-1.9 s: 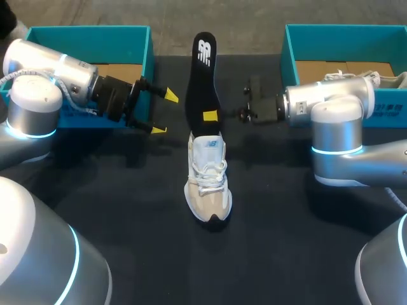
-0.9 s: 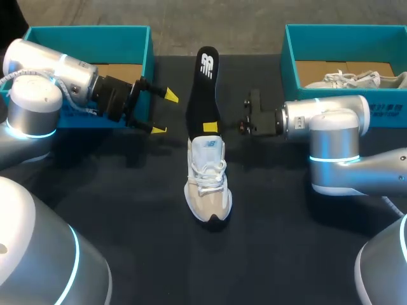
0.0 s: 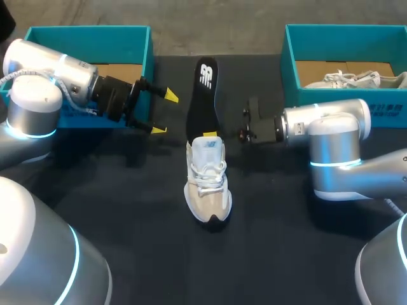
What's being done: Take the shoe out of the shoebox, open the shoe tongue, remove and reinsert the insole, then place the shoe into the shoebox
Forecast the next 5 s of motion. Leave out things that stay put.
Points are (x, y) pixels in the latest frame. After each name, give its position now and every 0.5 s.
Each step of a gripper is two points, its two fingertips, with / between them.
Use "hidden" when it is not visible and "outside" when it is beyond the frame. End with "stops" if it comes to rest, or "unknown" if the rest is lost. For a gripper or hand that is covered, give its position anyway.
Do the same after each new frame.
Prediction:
black insole with white logo: (203, 118) (205, 117) (205, 116) (203, 117) (204, 124) (205, 125) (204, 126) (205, 135) (205, 137) (205, 140) (205, 147)
robot's right gripper: (204, 138)/(204, 138) (203, 136)/(203, 136) (203, 130)/(204, 129) (202, 128)/(203, 128) (203, 137)/(203, 137) (202, 132)/(203, 131) (200, 127)/(200, 126) (202, 139)/(202, 139) (201, 128)/(202, 127) (199, 127)/(199, 127) (201, 139)/(201, 139)

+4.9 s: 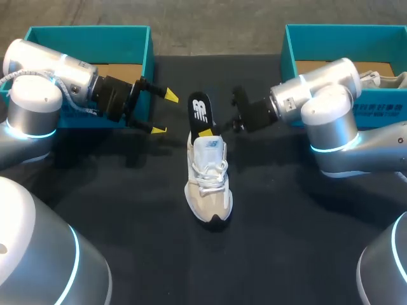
black insole with white logo: (205, 147) (205, 148) (206, 152) (206, 158) (206, 159) (207, 164) (207, 169) (207, 169) (208, 171) (209, 171) (211, 167)
robot's right gripper: (200, 137)/(200, 137) (199, 130)/(200, 129) (200, 129)/(200, 128) (202, 140)/(202, 140) (200, 128)/(202, 126) (201, 132)/(201, 132) (202, 142)/(203, 142) (199, 132)/(201, 131) (198, 135)/(199, 135) (199, 138)/(201, 137) (194, 137)/(201, 131)

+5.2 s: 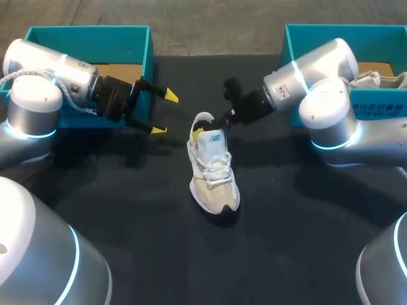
robot's left gripper: (177, 101)/(166, 128) (177, 101)/(166, 128) (177, 101)/(166, 128) (177, 101)/(166, 128) (177, 101)/(166, 128) (177, 101)/(166, 128) (177, 101)/(166, 128) (176, 100)/(164, 126) (171, 92)/(156, 118) (150, 79)/(131, 105) (126, 70)/(106, 97)
robot's right gripper: (194, 137)/(202, 132) (196, 139)/(201, 135) (198, 134)/(201, 132) (197, 131)/(200, 129) (195, 132)/(195, 132) (194, 129)/(197, 127) (195, 117)/(199, 113) (203, 119)/(210, 116) (207, 119)/(215, 116) (214, 113)/(215, 113) (215, 111)/(215, 111)

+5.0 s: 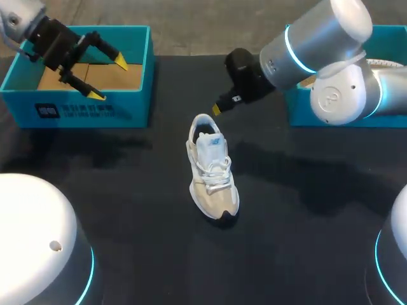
robot's left gripper: (126, 70)/(106, 97) (105, 62)/(84, 89) stops
robot's right gripper: (215, 111)/(215, 111) (214, 121)/(214, 121) (204, 126)/(204, 126) (201, 129)/(201, 129) (200, 129)/(200, 129) (203, 138)/(203, 138) (209, 146)/(209, 146) (209, 147)/(209, 147) (208, 140)/(208, 140) (205, 135)/(205, 135) (207, 140)/(207, 140)

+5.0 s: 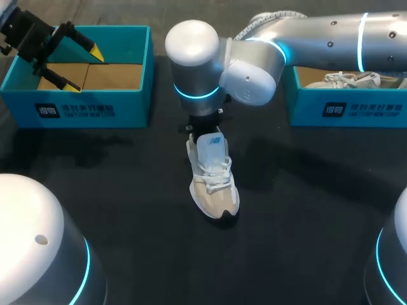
robot's right gripper: (207, 140)/(207, 140) (204, 139)/(204, 139) (209, 147)/(209, 147) (207, 140)/(207, 140) (206, 140)/(206, 140) (205, 141)/(205, 141) (204, 148)/(211, 146) (194, 153)/(223, 146) (192, 147)/(224, 140) (194, 142)/(228, 135) (205, 153)/(224, 149)

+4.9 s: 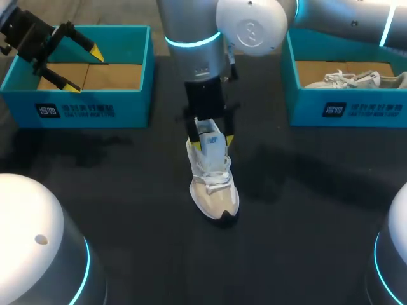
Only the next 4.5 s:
robot's right gripper: (202, 149)/(226, 145) (206, 159)/(219, 156) (207, 158)/(218, 156) (204, 150)/(216, 146) (196, 140)/(206, 133) (192, 137)/(199, 125) (194, 139)/(193, 124) (197, 145)/(194, 117) (200, 132)/(196, 105) (201, 126)/(196, 100)

